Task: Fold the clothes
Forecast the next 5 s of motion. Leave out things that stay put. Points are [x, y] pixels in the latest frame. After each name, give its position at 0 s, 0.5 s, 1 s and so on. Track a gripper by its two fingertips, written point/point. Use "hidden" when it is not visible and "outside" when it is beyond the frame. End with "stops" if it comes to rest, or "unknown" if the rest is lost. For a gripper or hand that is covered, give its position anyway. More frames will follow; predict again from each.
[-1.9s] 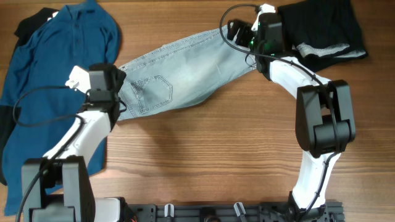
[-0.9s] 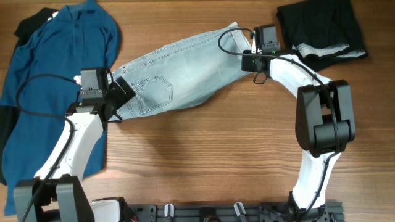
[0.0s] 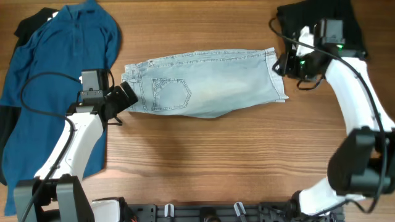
light blue denim shorts: [202, 82] [202, 82] [202, 82] [202, 82] [196, 85] [181, 84] [171, 82] [175, 84] [181, 86] [186, 88] [169, 90]
robot's left gripper: [107, 108]/[131, 93] [101, 106]/[126, 93] [115, 99]/[138, 91] [133, 92]/[145, 88] [136, 98]/[137, 97] [118, 66]/[119, 66] [106, 56]/[108, 56] [121, 53]/[123, 52] [182, 60]/[184, 59] [150, 68]/[151, 68] [97, 75]/[98, 74]
robot's right gripper: [274, 68]/[288, 72] [268, 80]/[275, 81] [267, 79]/[275, 81] [267, 79]/[275, 81] [267, 79]/[271, 80] [238, 81]/[239, 81] [231, 78]/[232, 78] [226, 82]/[226, 82] stops

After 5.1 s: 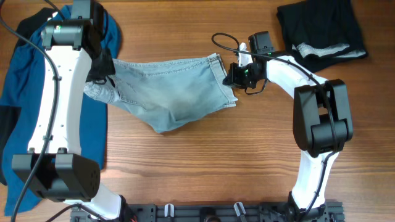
light blue denim shorts: [166, 90] [182, 91] [193, 91] [195, 86] [196, 84] [192, 85] [184, 86] [177, 87] [205, 68] [230, 31] [294, 11]
robot's left gripper: [94, 76]/[96, 75] [140, 69]/[141, 69] [196, 64]/[198, 64] [158, 74]/[186, 68] [123, 69]/[153, 60] [114, 72]/[145, 64] [114, 72]/[145, 64] [114, 72]/[145, 64] [114, 70]/[145, 62] stops
robot's right gripper: [224, 83]/[224, 83] [224, 83]/[224, 83] [224, 83]/[224, 83] [242, 62]/[254, 68] [241, 58]/[256, 63] [219, 75]/[239, 75] [200, 87]/[207, 86] [205, 83]/[207, 84] [228, 61]/[230, 61] [250, 20]/[253, 21] outside

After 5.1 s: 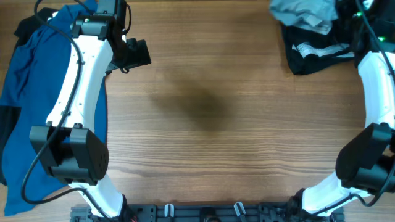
light blue denim shorts: [307, 7] [323, 14] [327, 33] [329, 38] stops
robot's left gripper: [114, 69]/[145, 61] [114, 66]/[145, 58] [114, 64]/[145, 56] [115, 60]/[145, 51] stops
robot's right gripper: outside [345, 6]/[346, 10] [335, 35]/[353, 59] [333, 12]/[362, 22] [302, 40]/[329, 45] [301, 38]/[344, 26] [301, 58]/[345, 45] [274, 114]/[306, 111] stops

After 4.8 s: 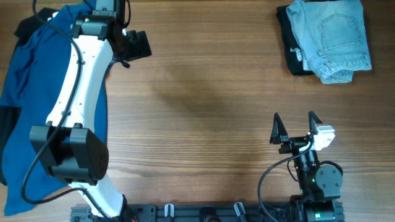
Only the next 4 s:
robot's left gripper: [115, 59]/[145, 51] [115, 59]/[145, 50] [82, 34]/[120, 27] [84, 89]/[120, 87] [88, 106]/[123, 107] [84, 108]/[121, 110] [91, 111]/[126, 111] [100, 118]/[131, 117] [100, 118]/[131, 117]

